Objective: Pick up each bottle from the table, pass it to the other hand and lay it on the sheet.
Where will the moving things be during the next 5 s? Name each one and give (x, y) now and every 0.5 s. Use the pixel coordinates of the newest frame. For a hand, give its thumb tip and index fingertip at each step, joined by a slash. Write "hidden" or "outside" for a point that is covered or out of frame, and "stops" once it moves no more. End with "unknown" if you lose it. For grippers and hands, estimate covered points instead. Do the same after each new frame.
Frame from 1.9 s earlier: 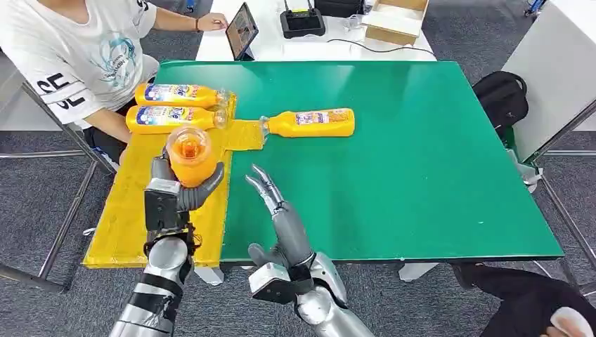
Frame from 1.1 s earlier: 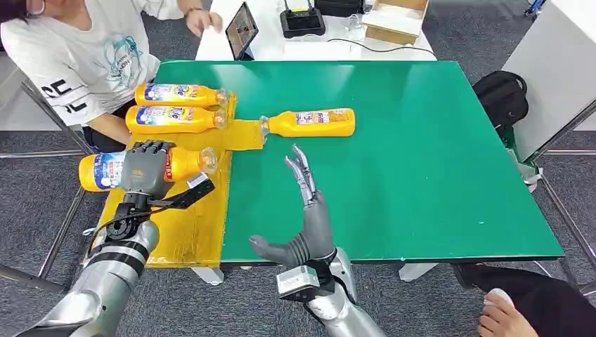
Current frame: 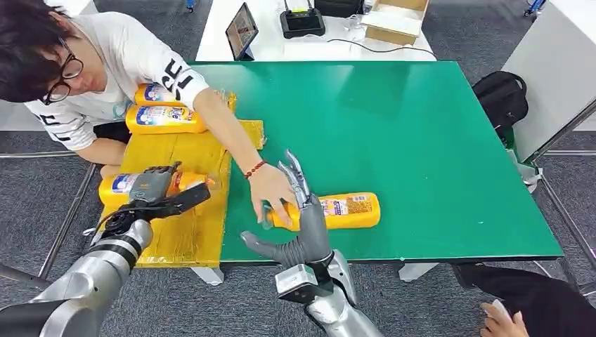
orange Tide detergent bottle: (157, 188) (160, 189) (161, 190) (161, 190) (161, 190) (161, 190) (160, 188) (155, 178) (154, 155) (154, 146) (154, 146)
orange Tide detergent bottle: (323, 211) (325, 212) (326, 213) (326, 213) (326, 213) (326, 213) (326, 213) (325, 211) (323, 209) (322, 203) (326, 184)
left robot hand: (191, 193)/(178, 163) (198, 179)/(191, 155) (188, 160)/(187, 137) (171, 143)/(170, 122) (178, 177)/(138, 151) (186, 191)/(137, 160) (194, 199)/(146, 163) (203, 203)/(158, 166) (210, 202)/(168, 165) (214, 201)/(175, 165) (217, 201)/(178, 166)
right robot hand: (242, 235)/(288, 152) (243, 236)/(286, 154) (244, 238)/(283, 157) (244, 240)/(279, 160) (291, 231)/(305, 169) (317, 226)/(329, 179) (335, 222)/(346, 183) (339, 221)/(345, 176) (341, 225)/(336, 177) (342, 224)/(332, 181) (340, 210)/(341, 170)
seated person's right-side hand with bracelet: (260, 222)/(291, 227) (180, 144)/(202, 150) (132, 97)/(149, 104) outside outside outside (98, 144)/(110, 153) (110, 181)/(127, 184) (102, 135)/(115, 143) (148, 65)/(157, 71) (191, 29)/(197, 31)
seated person's left-side hand: (116, 169)/(104, 178) (117, 167)/(108, 178) (120, 162)/(112, 176) (122, 156)/(117, 172) (124, 154)/(118, 170) (124, 154)/(118, 169) (124, 154)/(118, 169) outside (121, 160)/(116, 171) outside outside
operator's hand holding a controller: (518, 314)/(483, 304) (552, 310)/(516, 296) (571, 313)/(545, 311) outside outside outside outside outside outside outside outside

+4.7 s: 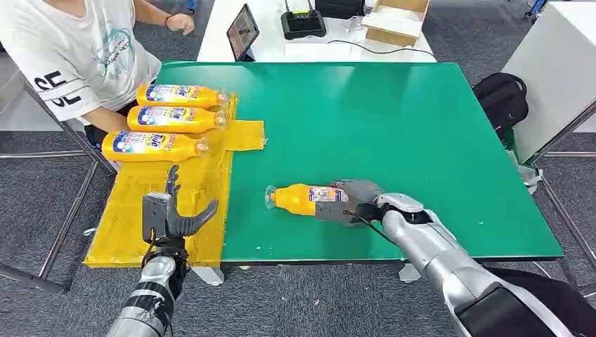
orange Tide detergent bottle: (322, 200) (329, 173) (335, 145) (316, 159) (283, 188) (259, 202) (246, 209) (243, 211) (243, 211) (214, 193) (167, 167)
left robot hand: (215, 201)/(176, 166) (218, 201)/(180, 166) (221, 200)/(183, 166) (236, 200)/(209, 155) (262, 213)/(242, 157) (274, 222)/(253, 162) (273, 220)/(252, 167) (270, 220)/(250, 181) (269, 216)/(246, 184) (239, 203)/(220, 166) (189, 185)/(181, 140)
right robot hand: (342, 222)/(332, 183) (339, 202)/(347, 161) (337, 182)/(362, 138) (319, 196)/(343, 151) (294, 224)/(308, 176) (271, 238)/(282, 189) (255, 246)/(265, 196) (252, 249)/(259, 196) (247, 255)/(260, 193) (263, 244)/(279, 173) (294, 220)/(305, 146)
seated person's right-side hand with bracelet: (181, 31)/(187, 34) (197, 28)/(204, 29) (214, 25)/(221, 24) (221, 23)/(227, 21) stops

